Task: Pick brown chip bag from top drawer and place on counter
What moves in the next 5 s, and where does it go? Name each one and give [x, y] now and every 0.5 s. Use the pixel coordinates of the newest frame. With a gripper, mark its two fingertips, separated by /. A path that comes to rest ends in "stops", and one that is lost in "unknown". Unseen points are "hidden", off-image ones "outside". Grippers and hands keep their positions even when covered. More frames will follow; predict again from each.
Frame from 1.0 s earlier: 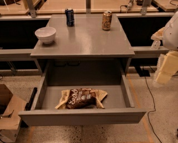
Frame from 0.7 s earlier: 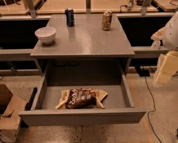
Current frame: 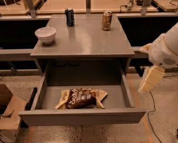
brown chip bag: [81, 99] [81, 99] [81, 99] [81, 99] [81, 99] [81, 99] [81, 99] [82, 98] [84, 97] [91, 87] [101, 67]
robot gripper: [141, 92]/[140, 50] [133, 92]/[134, 53] [126, 93]/[129, 57] [110, 96]/[115, 64] [96, 99]/[103, 70] [88, 104]/[96, 79] [85, 104]/[92, 84] [85, 99]/[90, 87] [88, 91]/[91, 85] [94, 79]/[96, 75] [103, 58]/[105, 53]

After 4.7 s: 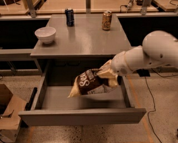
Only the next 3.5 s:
brown chip bag: [94, 82] [104, 60] [107, 47] [106, 40] [102, 26] [98, 13] [97, 11] [100, 34]
robot gripper: [97, 74]/[99, 70] [106, 50]/[108, 44] [109, 37]/[111, 31] [109, 29]/[110, 23] [104, 16]/[107, 11] [101, 3]/[103, 0] [100, 1]/[102, 0] [98, 2]/[104, 0]

